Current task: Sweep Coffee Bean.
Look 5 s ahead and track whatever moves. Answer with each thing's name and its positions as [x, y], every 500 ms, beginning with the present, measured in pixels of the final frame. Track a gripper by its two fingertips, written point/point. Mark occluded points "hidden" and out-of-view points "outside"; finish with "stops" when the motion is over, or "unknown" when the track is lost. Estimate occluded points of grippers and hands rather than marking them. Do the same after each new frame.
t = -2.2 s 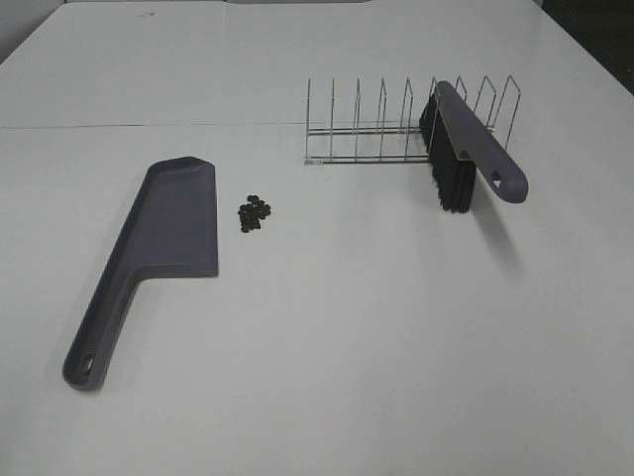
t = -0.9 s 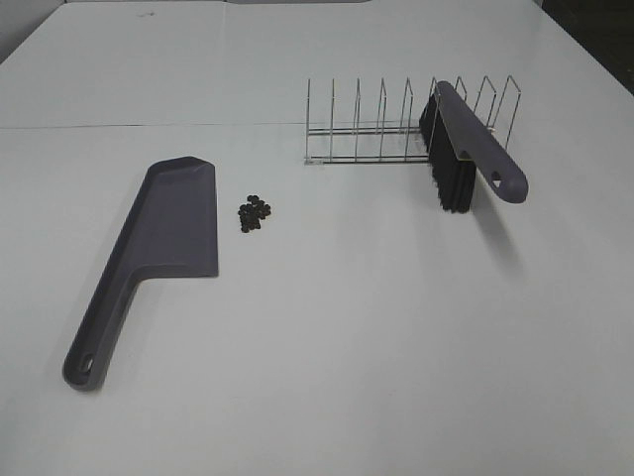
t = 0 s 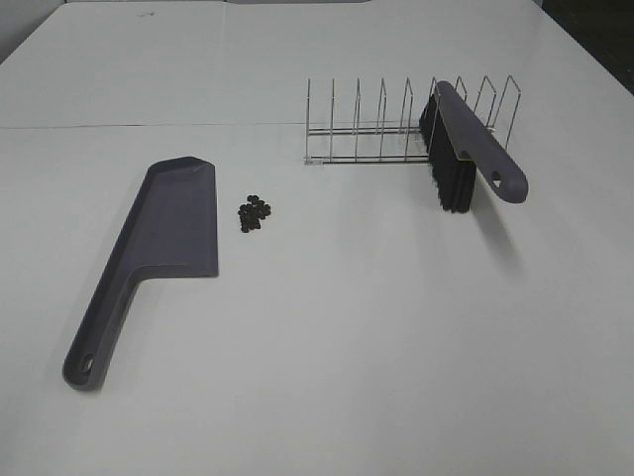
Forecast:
left gripper: outside outside outside outside outside outside outside [35, 282]/[107, 274] [52, 299]/[123, 295] [68, 309]/[136, 311] [81, 307]/[137, 311]

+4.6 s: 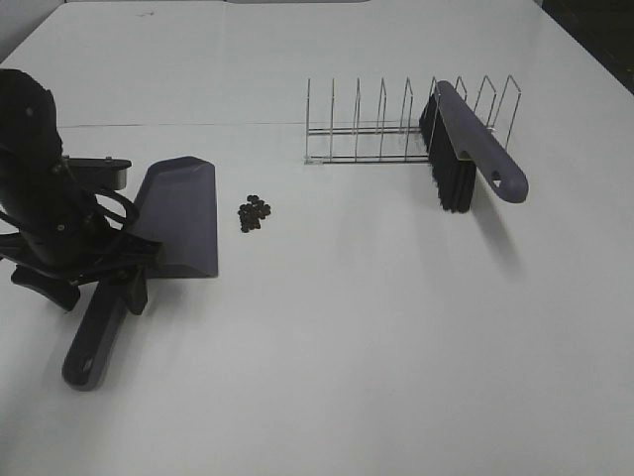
gray-purple dustpan: [153, 256] [153, 256] [155, 256] [148, 235] [141, 221] [140, 227] [139, 230] [141, 226] stops
left gripper: [70, 309]/[138, 313] [83, 306]/[136, 310] [93, 303]/[133, 307] [86, 281]/[123, 286] [78, 268]/[116, 273] [75, 272]/[113, 277] [73, 275]/[112, 280] [76, 272]/[115, 276] stops
right gripper: outside outside outside outside outside outside outside outside [454, 33]/[507, 31] [448, 83]/[496, 80] [442, 125]/[482, 126]

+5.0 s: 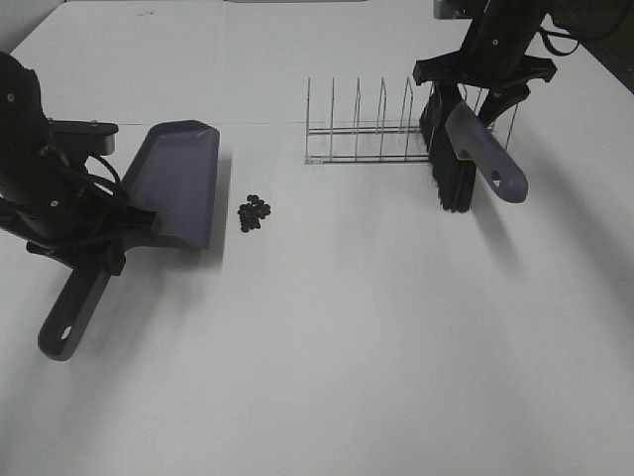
gray-purple dustpan: [142, 225] [142, 225] [142, 225] [142, 225] [142, 226] [137, 251] [133, 288] [156, 286] [160, 279] stops
hand brush with black bristles: [466, 149] [468, 148] [470, 147] [479, 79] [484, 79] [475, 101] [457, 139] [425, 188] [376, 214] [361, 200] [345, 186]
pile of coffee beans: [254, 213] [254, 213] [254, 213] [254, 213] [254, 213] [254, 213] [254, 213] [254, 213] [249, 215] [218, 228] [186, 242]
left gripper: [78, 270]/[117, 275] [78, 270]/[117, 275] [78, 270]/[117, 275] [78, 270]/[117, 276] [78, 270]/[117, 276] [72, 297]/[111, 303] [68, 334]/[107, 340] [93, 333]/[131, 338] [97, 325]/[135, 330] stops
right gripper: [442, 125]/[482, 126] [446, 140]/[480, 138] [450, 155]/[477, 150] [456, 89]/[489, 84] [453, 91]/[491, 84] [440, 114]/[480, 107] [420, 154]/[459, 147] [396, 202]/[431, 195] [352, 227]/[384, 220] [336, 215]/[370, 207] [321, 202]/[355, 194]

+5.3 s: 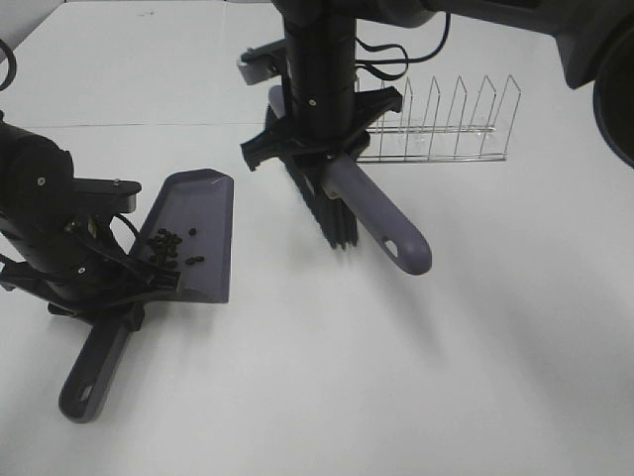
hand brush with black bristles: [337, 178] [317, 221] [293, 201] [293, 177] [301, 215] [272, 240] [274, 217] [323, 150] [436, 169] [540, 187] [526, 186]
right gripper: [313, 195]/[347, 186] [292, 236]/[324, 228] [268, 217]/[301, 209] [270, 195]/[303, 186] [278, 227]/[311, 220] [248, 249]/[282, 245] [251, 229]/[284, 224] [299, 162]/[334, 157] [410, 183]/[448, 178] [513, 203]/[553, 198] [491, 198]/[531, 196]

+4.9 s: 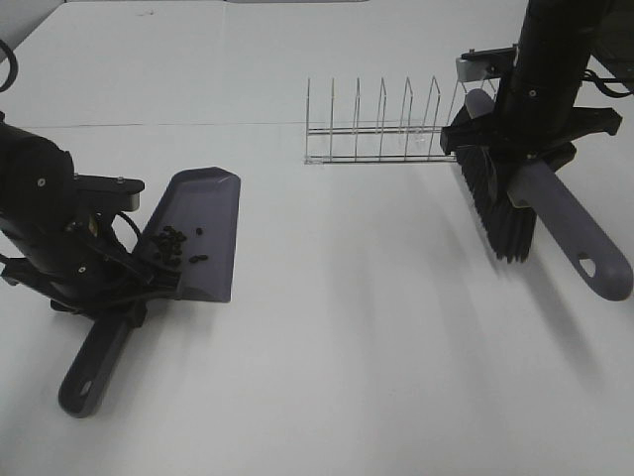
gray-purple dustpan: [163, 276] [163, 275] [164, 275] [165, 275] [165, 275] [165, 275] [165, 275] [165, 275] [165, 275] [165, 273] [178, 256]
hand brush with black bristles: [530, 188] [501, 168] [490, 177] [473, 157] [462, 141] [465, 145] [474, 155] stops
pile of coffee beans: [173, 246] [174, 245] [174, 245] [175, 245] [175, 245] [175, 245] [175, 245] [175, 245] [175, 245] [175, 243] [186, 228]
left gripper: [99, 321]/[137, 327] [99, 320]/[138, 326] [99, 320]/[138, 326] [100, 320]/[138, 326] [100, 319]/[138, 325] [100, 319]/[138, 325] [100, 319]/[138, 325] [100, 319]/[138, 325] [100, 319]/[138, 325] [99, 317]/[137, 323] [113, 300]/[152, 306]
right gripper: [494, 201]/[534, 198] [473, 180]/[509, 178] [464, 189]/[498, 187] [451, 169]/[483, 166] [442, 152]/[473, 149] [441, 149]/[478, 147] [432, 115]/[495, 113] [440, 86]/[516, 78] [511, 142]/[600, 130] [601, 241]/[632, 228] outside

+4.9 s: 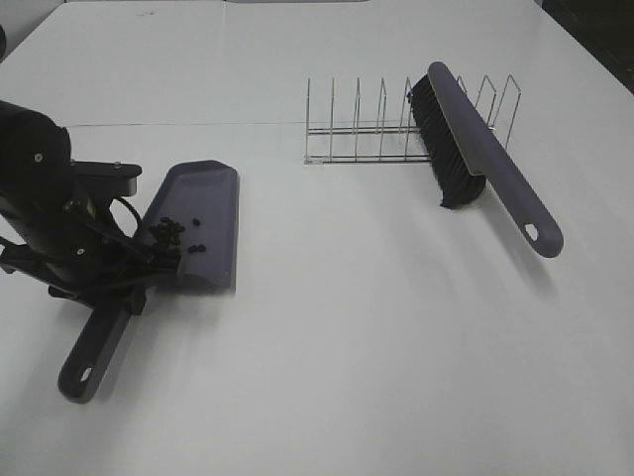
gray-purple dustpan: [162, 266] [220, 230] [226, 238] [228, 248] [231, 258] stops
hand brush with black bristles: [474, 157] [481, 167] stops
pile of coffee beans: [171, 237] [228, 204] [232, 213] [232, 225] [232, 237] stops
left gripper: [96, 309]/[136, 314] [159, 276]/[198, 282] [113, 252]/[170, 257] [59, 229]/[135, 233] [5, 206]/[101, 209] outside outside outside outside outside outside

